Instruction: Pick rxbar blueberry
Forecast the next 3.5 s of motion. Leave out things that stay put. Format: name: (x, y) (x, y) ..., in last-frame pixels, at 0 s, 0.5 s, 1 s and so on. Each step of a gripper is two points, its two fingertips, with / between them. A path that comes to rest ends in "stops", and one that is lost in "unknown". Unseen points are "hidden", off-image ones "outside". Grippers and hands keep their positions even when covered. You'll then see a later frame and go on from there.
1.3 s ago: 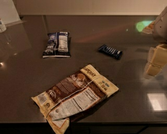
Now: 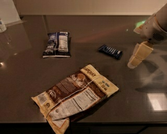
robot gripper: (131, 66)/(134, 31) (123, 62)/(129, 32) (117, 61)/(124, 35) (112, 61)/(121, 38) (110, 61)/(119, 40) (109, 59)/(114, 45) (109, 55)/(111, 49) (110, 52)/(112, 45)

